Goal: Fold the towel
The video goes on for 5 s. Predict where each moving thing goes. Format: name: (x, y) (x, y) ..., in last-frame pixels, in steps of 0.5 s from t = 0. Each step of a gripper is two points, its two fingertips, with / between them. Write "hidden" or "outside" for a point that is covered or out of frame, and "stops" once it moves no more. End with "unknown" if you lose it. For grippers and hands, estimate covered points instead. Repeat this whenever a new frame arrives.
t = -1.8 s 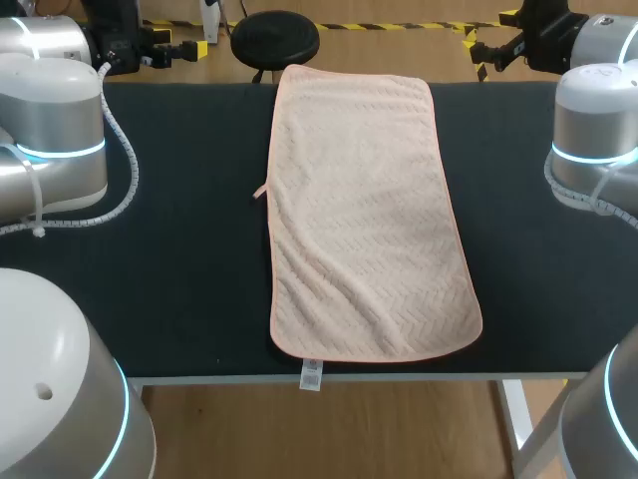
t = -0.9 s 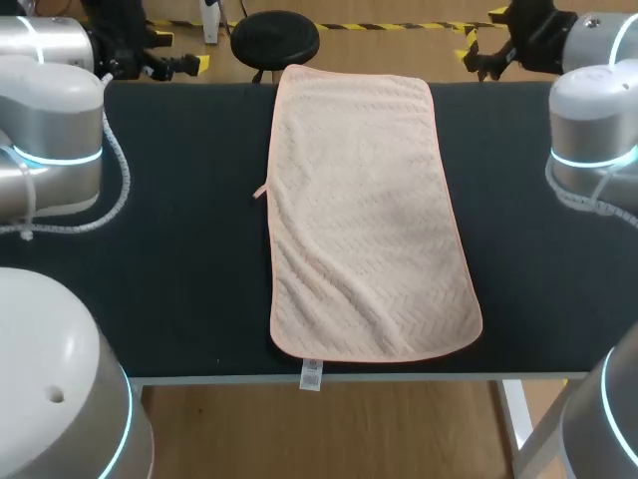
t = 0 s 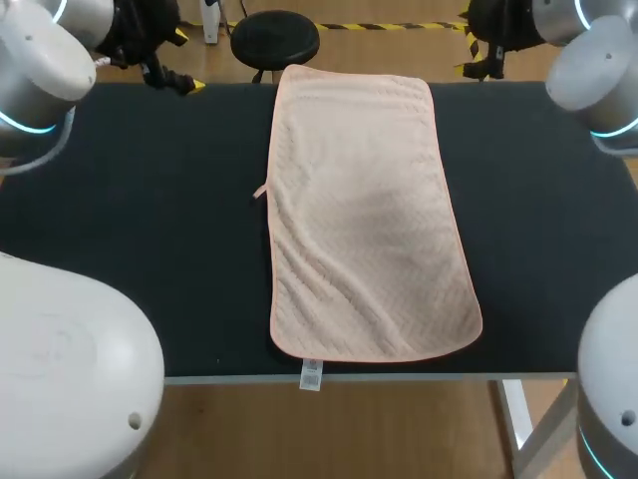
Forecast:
robot's left gripper: (188, 43)/(203, 84) (221, 77)/(222, 117) (259, 115)/(255, 151) (277, 138)/(274, 171) (288, 150)/(286, 183) (295, 155)/(294, 186) (299, 164)/(298, 195) (297, 167)/(301, 195) (298, 165)/(301, 192) (299, 165)/(301, 193) (293, 166)/(296, 195)
robot's right gripper: (453, 70)/(458, 21) (440, 102)/(440, 58) (436, 142)/(432, 102) (435, 171)/(429, 133) (437, 183)/(431, 147) (437, 191)/(430, 156) (438, 200)/(431, 166) stops

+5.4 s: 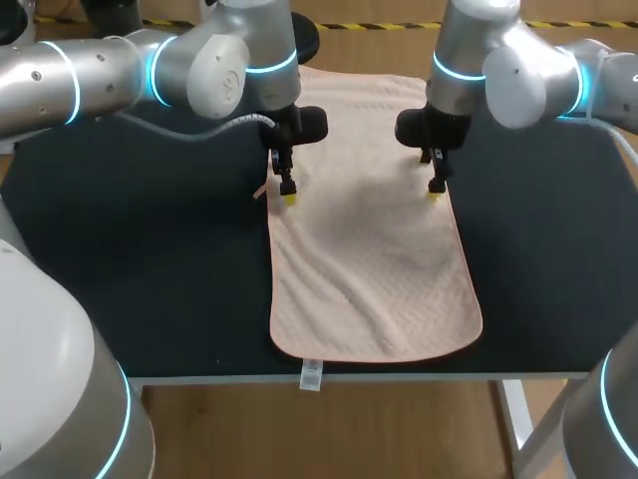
pink towel: (365, 218) (365, 218) (364, 217) (363, 217) (363, 211) (362, 193) (358, 144) (353, 75) (350, 40) (354, 39) (360, 58)
robot's left gripper: (291, 172)/(293, 201) (289, 176)/(291, 206) (292, 179)/(294, 198) (293, 189)/(293, 190) (294, 173)/(294, 173) (290, 129)/(290, 129) (280, 36)/(280, 37) outside outside outside outside
robot's right gripper: (430, 200)/(424, 169) (430, 202)/(424, 172) (430, 198)/(426, 175) (428, 186)/(428, 185) (431, 172)/(430, 172) (438, 129)/(438, 128) (450, 48)/(450, 47) outside outside outside outside

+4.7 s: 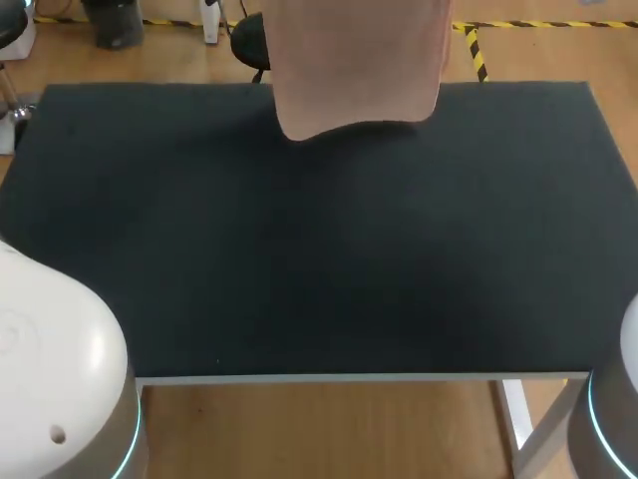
pink towel: (357, 42) (362, 69) (368, 114) (370, 155) (368, 173) (365, 164) (363, 155) (363, 157) stops
robot's left gripper: outside (281, 10)/(281, 11) (293, 79)/(293, 79) (292, 128)/(292, 129) (291, 148)/(291, 148) (294, 126)/(294, 127) (291, 118)/(291, 119) (294, 123)/(295, 125) (288, 112)/(295, 132) (272, 101)/(275, 130) (250, 117)/(253, 149)
robot's right gripper: outside outside (456, 54)/(456, 53) (460, 110)/(460, 110) (447, 141)/(446, 140) (441, 121)/(441, 120) (434, 115)/(434, 114) (431, 121)/(432, 119) (431, 129)/(434, 103) (438, 129)/(443, 94) (435, 135)/(439, 99)

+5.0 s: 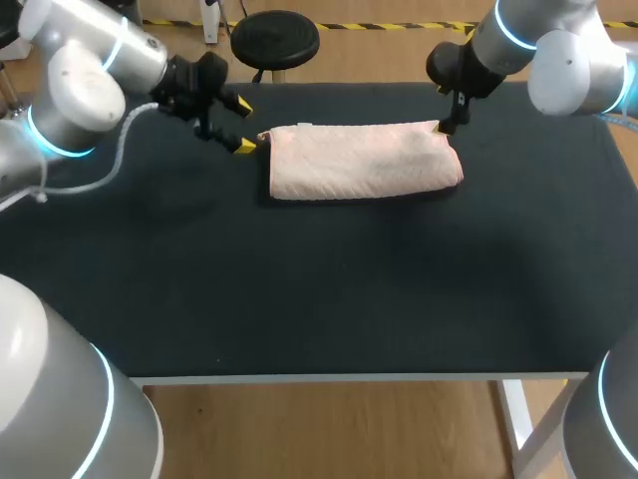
pink towel: (363, 161) (363, 161) (363, 161) (363, 161) (363, 161) (363, 161) (363, 161) (363, 161) (362, 161) (361, 159) (352, 154)
robot's left gripper: (251, 116)/(254, 147) (246, 129)/(250, 162) stops
robot's right gripper: (435, 135)/(439, 99) (436, 139)/(438, 103) (435, 134)/(439, 98) (444, 124)/(459, 97) (455, 127)/(476, 118) (447, 133)/(465, 144) (436, 140)/(456, 153) (425, 143)/(446, 160) (410, 144)/(431, 159) (411, 143)/(417, 146) (365, 123)/(367, 123)

